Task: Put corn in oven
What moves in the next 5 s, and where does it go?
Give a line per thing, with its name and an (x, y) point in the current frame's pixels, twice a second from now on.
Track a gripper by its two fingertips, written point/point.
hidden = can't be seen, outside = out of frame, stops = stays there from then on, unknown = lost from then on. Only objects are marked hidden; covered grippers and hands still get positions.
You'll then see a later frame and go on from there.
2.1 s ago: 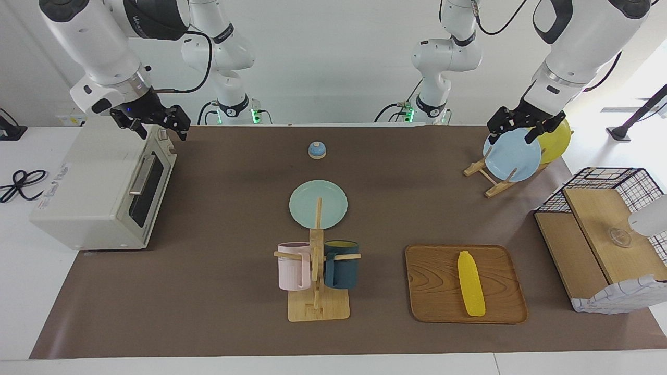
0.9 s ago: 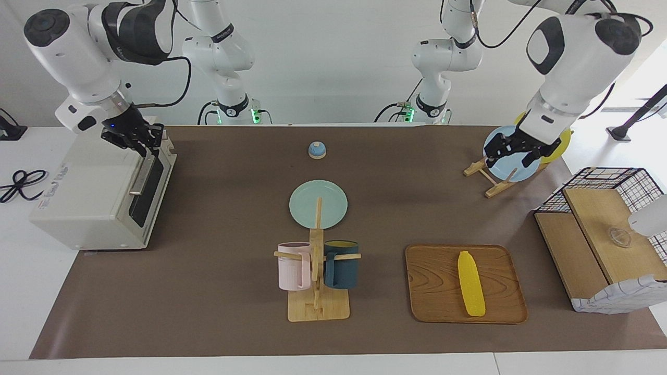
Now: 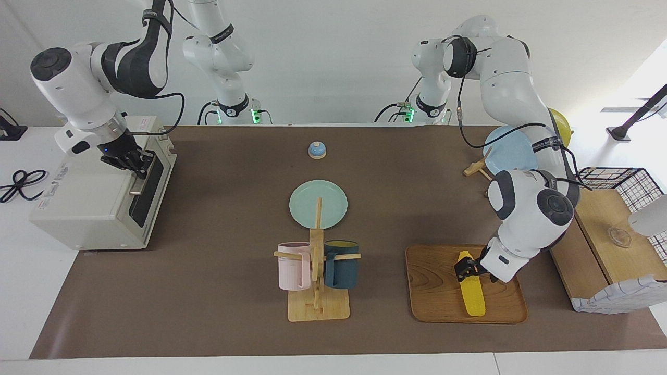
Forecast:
yellow corn cob: (471, 283) (471, 283) (465, 261) (409, 224) (340, 197) (326, 204) (325, 204) (322, 203) stops
toaster oven door with glass window: (152, 187) (152, 187) (154, 188) (163, 193) (174, 199) (177, 202) (181, 205) stops
robot's left gripper: (462, 279)/(493, 279) (459, 286)/(487, 287) (460, 275)/(478, 276) (394, 212)/(412, 212) (325, 193)/(342, 193) (318, 206)/(333, 206) (326, 204)/(352, 202) (405, 196)/(436, 194) (490, 158)/(524, 159) (507, 125)/(544, 128) (505, 133)/(542, 136)
robot's right gripper: (143, 176)/(143, 176) (139, 178)/(139, 178) (147, 179)/(147, 179) (182, 189)/(182, 189) (199, 202)/(199, 202) (204, 206)/(204, 206) (211, 215)/(212, 215) (238, 215)/(240, 215) (324, 202)/(336, 203) (342, 217)/(356, 218) (343, 216)/(349, 217)

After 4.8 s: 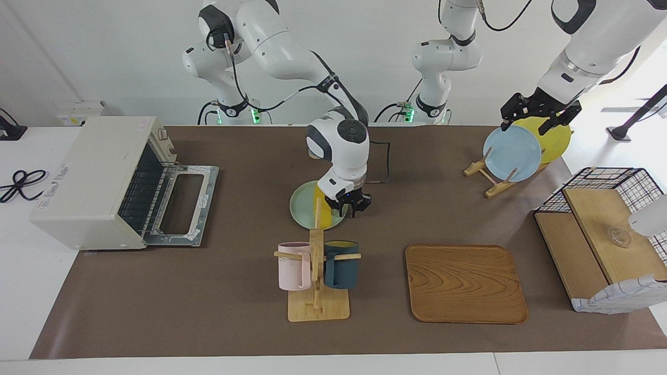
yellow corn cob: (323, 204) (310, 209) (253, 209) (183, 203) (149, 198) (141, 196) (140, 194) (147, 191) stops
light green plate: (318, 205) (310, 210) (257, 208) (190, 202) (156, 198) (147, 195) stops
robot's left gripper: (506, 128)/(542, 131) (505, 139)/(541, 142) (506, 150)/(543, 153) (507, 150)/(543, 153) (507, 148)/(543, 151) (506, 149)/(542, 151) (509, 152)/(545, 153) stops
robot's right gripper: (341, 216)/(353, 217) (339, 211)/(340, 211) (303, 208)/(304, 208) (205, 199)/(206, 199) (189, 197)/(190, 198) (175, 192)/(176, 192) (168, 196)/(174, 197) (174, 194)/(185, 195) (206, 199)/(207, 199) (218, 205)/(218, 205) (216, 206)/(216, 206)

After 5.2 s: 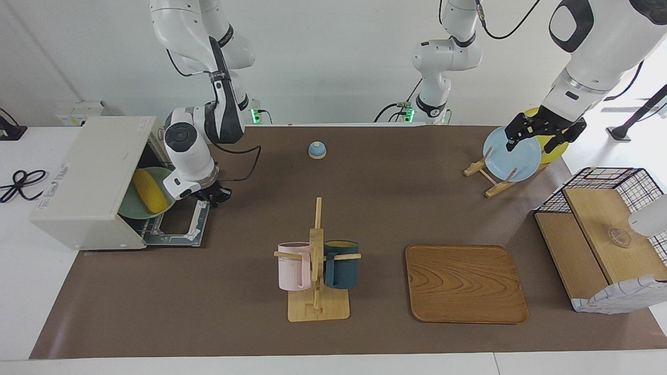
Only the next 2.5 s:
yellow corn cob: (149, 191) (146, 190) (131, 190) hidden hidden hidden
light green plate: (147, 193) (144, 192) (129, 192) hidden hidden hidden
toaster oven door with glass window: (181, 205) (179, 204) (161, 192) (152, 187) stops
robot's right gripper: (215, 206)/(215, 206) (211, 204)/(211, 204) (180, 185)/(180, 185) (143, 173)/(143, 173) (144, 154)/(164, 155) (144, 150)/(180, 149)

